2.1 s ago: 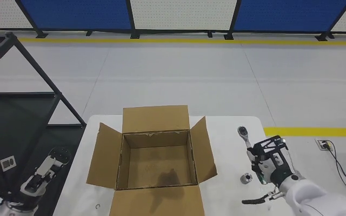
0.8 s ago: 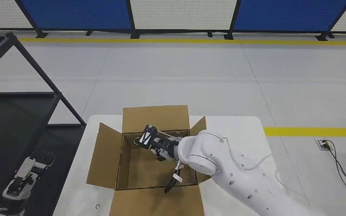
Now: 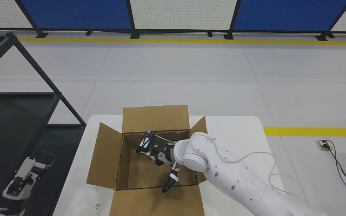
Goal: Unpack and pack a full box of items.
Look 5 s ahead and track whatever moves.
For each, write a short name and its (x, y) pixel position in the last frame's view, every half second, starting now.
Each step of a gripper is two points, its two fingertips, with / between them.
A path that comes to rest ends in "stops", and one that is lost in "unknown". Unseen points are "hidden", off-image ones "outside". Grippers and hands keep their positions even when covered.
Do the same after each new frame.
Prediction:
green-handled ratchet wrench: (156, 157) (157, 161) (158, 164) stops
metal socket: hidden (246, 178) (246, 178) hidden hidden (246, 178) (246, 178) (246, 178) (245, 177) (218, 164) (192, 150)
robot's right gripper: (152, 155)/(153, 154) (151, 160)/(152, 160) (149, 167)/(157, 154) (144, 152)/(151, 139) (169, 154)/(188, 127) (225, 160)/(258, 143) (234, 180)/(265, 173) (233, 181)/(261, 179) (240, 174)/(247, 174) (234, 153)/(242, 151) (182, 137)/(188, 129)

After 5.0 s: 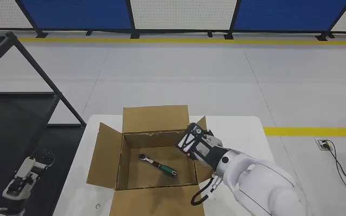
metal socket: (192, 150) (147, 146) (156, 153) (159, 156) (163, 158) hidden hidden hidden hidden (185, 166) (185, 166)
robot's left gripper: (47, 152)/(29, 160) (47, 152)/(29, 160) (47, 152)/(29, 160) (47, 152)/(29, 160) (47, 152)/(29, 160) (47, 152)/(29, 160) (47, 152)/(29, 160) (46, 150)/(28, 159) (46, 153)/(19, 166) (49, 165)/(22, 182) (49, 165)/(22, 182)
robot's right gripper: (182, 137)/(188, 129) (143, 144)/(147, 137) (153, 156)/(158, 151) (159, 160)/(163, 155) (159, 160)/(165, 153) (154, 161)/(168, 147) (153, 159)/(165, 147) (158, 159)/(175, 139) (180, 153)/(211, 127) (196, 147)/(225, 129) (193, 149)/(219, 136)

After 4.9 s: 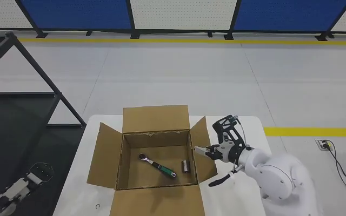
green-handled ratchet wrench: (157, 166) (157, 166) (158, 173) (158, 173) (158, 173) (158, 173) (158, 173) (158, 173) (158, 172) (158, 169) (159, 167)
metal socket: (185, 166) (185, 166) (185, 171) (184, 171) (182, 171) stops
robot's left gripper: (49, 165)/(22, 182) (49, 165)/(22, 182) (49, 165)/(22, 182) (67, 178)/(48, 200) (80, 185)/outside (81, 177)/(93, 211) (78, 176)/(96, 212) (79, 170)/(98, 207) (80, 168)/(100, 203) (76, 155)/(98, 187) (76, 146)/(97, 175)
robot's right gripper: (194, 150)/(220, 135) (199, 148)/(209, 143) (198, 150)/(208, 146) (195, 154)/(220, 143) (202, 154)/(225, 143) (203, 152)/(225, 142) (204, 150)/(225, 141) (206, 151)/(227, 142) (207, 152)/(227, 143) (203, 161)/(222, 148) (202, 172)/(216, 153)

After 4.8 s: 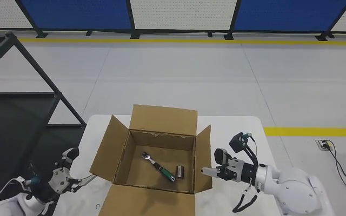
clear tape strip: hidden hidden hidden hidden (114, 153) (113, 154) (111, 154) (118, 155) (126, 156) stops
robot's left gripper: (74, 147)/(97, 177) (76, 149)/(95, 180) (87, 160)/(101, 194) (100, 161)/(110, 194) (114, 167)/(124, 201) (129, 175)/(137, 208) (132, 174)/(141, 202) (131, 175)/(140, 201) (117, 153)/(121, 177) (36, 140)/(7, 151) (15, 153)/outside
robot's right gripper: (202, 172)/(216, 153) (199, 173)/(211, 154) (178, 167)/(187, 152) (170, 161)/(180, 153) (170, 166)/(180, 155) (170, 167)/(179, 156) (169, 171)/(178, 158) (167, 175)/(176, 160) (165, 177)/(174, 161) (159, 162)/(170, 151) (157, 163)/(167, 149)

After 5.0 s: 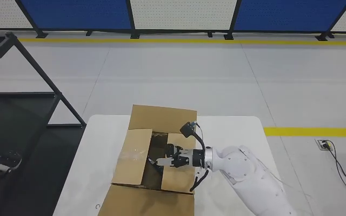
robot's left gripper: (15, 153)/outside (51, 167)/(52, 170) (68, 170)/(89, 184) (74, 168)/(103, 184) (92, 160)/(118, 177) (103, 158)/(120, 169) (103, 160)/(114, 166) (104, 161)/(104, 161) (100, 159)/(100, 159) (100, 160)/(100, 160) (96, 158)/(96, 159)
robot's right gripper: (157, 163)/(167, 149) (157, 164)/(167, 151) (158, 169)/(165, 152) (158, 168)/(165, 153) (159, 168)/(166, 154) (160, 170)/(167, 156) (158, 172)/(162, 158) (150, 155)/(153, 154) (131, 180)/(140, 171) (121, 181)/(135, 174) (121, 179)/(136, 174)

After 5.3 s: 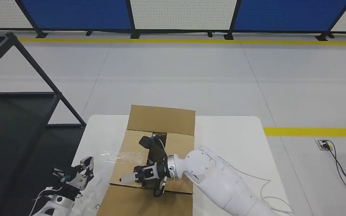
clear tape strip: (118, 157) (116, 156) (114, 156) (114, 156) (113, 155) (113, 155) (112, 155) (111, 155) (108, 154) (106, 153) (104, 153)
robot's left gripper: (92, 156)/(92, 157) (89, 154)/(89, 154) (86, 153)/(86, 153) (88, 153)/(88, 153) (89, 153)/(89, 153) (89, 153)/(90, 153) (87, 154)/(87, 155) (84, 155)/(85, 155) (79, 155)/(80, 155) (73, 154)/(74, 154) (70, 155)/(70, 155)
robot's right gripper: (121, 180)/(136, 174) (122, 180)/(137, 175) (123, 177)/(139, 174) (128, 171)/(146, 168) (131, 174)/(149, 176) (132, 173)/(138, 174) (134, 171)/(134, 171) (135, 170)/(135, 170) (138, 169)/(138, 169) (140, 168)/(140, 168) (141, 168)/(141, 168)

